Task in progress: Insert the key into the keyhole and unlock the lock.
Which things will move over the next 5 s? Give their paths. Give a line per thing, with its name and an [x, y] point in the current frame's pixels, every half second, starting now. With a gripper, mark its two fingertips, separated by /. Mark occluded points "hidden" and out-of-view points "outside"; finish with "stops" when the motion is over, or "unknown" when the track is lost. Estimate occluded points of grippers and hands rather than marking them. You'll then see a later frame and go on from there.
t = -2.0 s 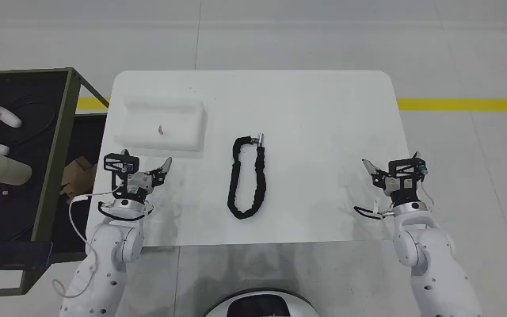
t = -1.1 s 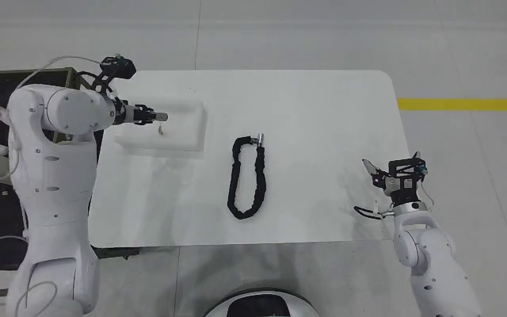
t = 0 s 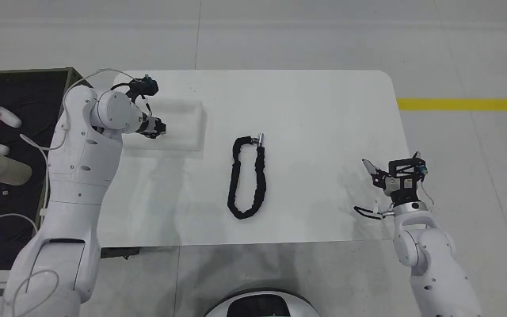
small silver key: [161, 130] [159, 130] [154, 109] [156, 111] stops
robot's left gripper: [158, 129]/[167, 131] [157, 125]/[158, 125] [150, 104]/[151, 103] [150, 109]/[150, 109] stops
robot's right gripper: [362, 161]/[414, 154] [362, 161]/[414, 154] [362, 161]/[414, 154] [362, 161]/[414, 154] [359, 162]/[410, 155] [277, 148]/[317, 143] [272, 152]/[313, 143] [244, 160]/[288, 151] [250, 160]/[271, 154] [258, 156]/[259, 156] [262, 136]/[263, 136]

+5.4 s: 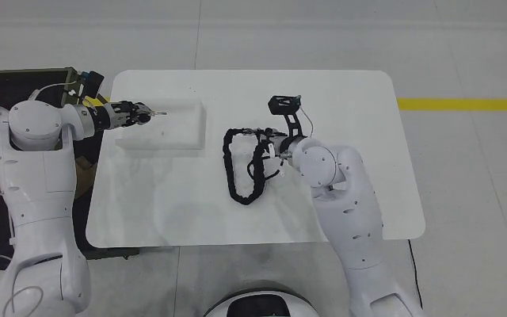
small silver key: [158, 113] [158, 113] [158, 113] [176, 107] [188, 116] [192, 125] [193, 127] [195, 129] [195, 130] [196, 130] [191, 133]
black sleeved chain lock: [245, 165] [240, 138] [230, 143] [221, 151] [218, 155] [219, 155] [219, 154] [219, 152] [218, 153] stops
robot's left gripper: [150, 109]/[150, 109] [150, 109]/[150, 109] [150, 109]/[150, 109] [165, 99]/[165, 98] [176, 108]/[176, 107] [171, 122]/[171, 122] [178, 126]/[178, 126] [183, 127]/[183, 126] [184, 127]/[184, 127] [185, 128]/[185, 128] [184, 132]/[184, 132]
robot's right gripper: [261, 138]/[262, 138] [260, 133]/[260, 133] [250, 133]/[250, 133] [236, 142]/[237, 141] [234, 135]/[234, 135] [235, 135]/[235, 135] [235, 133]/[235, 133] [231, 135]/[231, 135] [230, 136]/[230, 136] [226, 137]/[226, 137] [226, 138]/[226, 138]

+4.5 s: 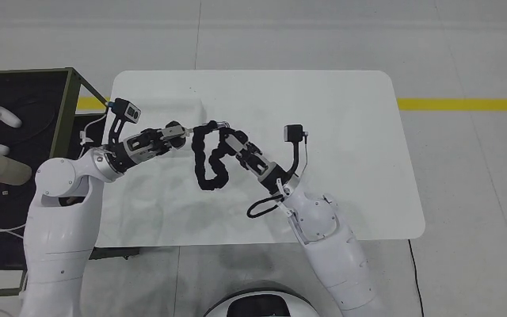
small silver key: [196, 130] [191, 133] [181, 128] [171, 118] [161, 107] [151, 96] [167, 131] [183, 166] [179, 149] [182, 155] [186, 157]
black sleeved chain lock: [215, 154] [215, 155] [215, 156] [222, 152] [228, 148] [235, 143] [242, 147] [250, 150] [227, 175] [219, 175] [218, 177]
robot's left gripper: [185, 128]/[185, 128] [184, 132]/[184, 132] [176, 130]/[176, 129] [158, 108]/[158, 108] [160, 117]/[160, 117] [142, 101]/[143, 102] [163, 116]/[163, 117] [177, 168]/[177, 168] [174, 152]/[174, 152] [176, 157]/[176, 157] [181, 161]/[181, 161]
robot's right gripper: [226, 137]/[226, 137] [226, 138]/[226, 138] [224, 138]/[225, 138] [226, 140]/[226, 140] [232, 137]/[232, 138] [248, 126]/[248, 126] [260, 126]/[259, 126] [263, 132]/[262, 132] [236, 153]/[236, 153] [227, 155]/[227, 155] [225, 158]/[225, 158]

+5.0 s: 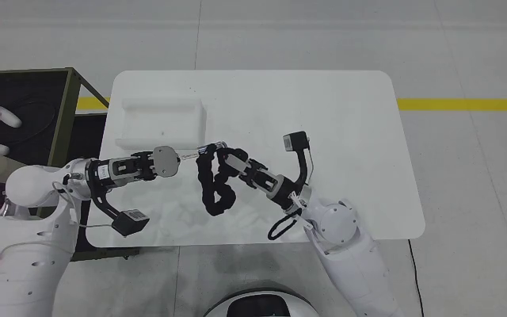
small silver key: [186, 157] [187, 156] [187, 156] [186, 158] [186, 160] [186, 161] [187, 160] [188, 159] [190, 157] [194, 158] [196, 158]
robot's left gripper: [181, 161]/[181, 161] [181, 160]/[181, 160] [181, 159]/[181, 159] [180, 160]/[180, 161] [181, 163]/[181, 163] [181, 169]/[181, 169] [181, 171]/[181, 171] [178, 169]/[181, 170] [129, 141]/[170, 166] [104, 87]/[154, 151] [143, 102]/[163, 161]
robot's right gripper: [225, 158]/[225, 158] [224, 160]/[224, 160] [224, 161]/[224, 161] [224, 162]/[224, 162] [221, 163]/[221, 163] [222, 165]/[222, 165] [218, 167]/[218, 167] [218, 166]/[218, 166] [227, 158]/[227, 158] [233, 162]/[233, 162] [234, 163]/[234, 162]

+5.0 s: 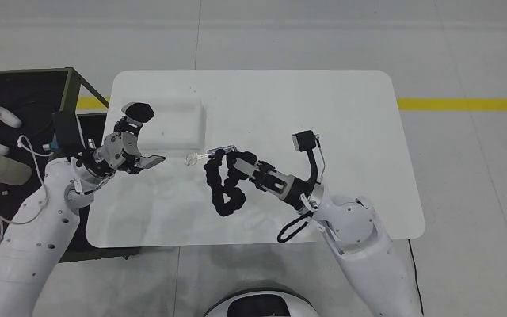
small silver key: [196, 158] [202, 153] [201, 155] [203, 156] [201, 157] [201, 159] [202, 161] [202, 162] [200, 162] [204, 160] [227, 152]
black sleeved chain lock: [227, 179] [231, 175] [229, 177] [230, 178] [228, 180] [225, 182] [223, 184] [221, 184] [220, 184] [222, 182] [236, 174]
robot's left gripper: [143, 102]/[163, 161] [167, 112]/[149, 123] [189, 148]/[153, 146] [187, 147]/[153, 148] [202, 162]/[186, 168] [199, 161]/[193, 164] [199, 165]/[199, 165] [207, 172]/[207, 172] [207, 162]/[207, 162] [208, 160]/[208, 161] [205, 155]/[207, 159]

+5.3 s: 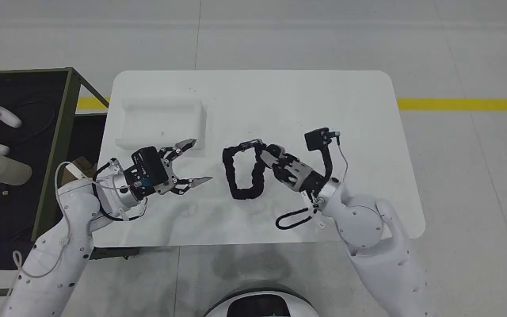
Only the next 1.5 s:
small silver key: [241, 147] [249, 146] [248, 149] [268, 145]
black sleeved chain lock: [245, 169] [255, 169] stops
robot's right gripper: [261, 153]/[261, 153] [267, 142]/[268, 141] [260, 148]/[260, 147] [283, 141]/[284, 140]

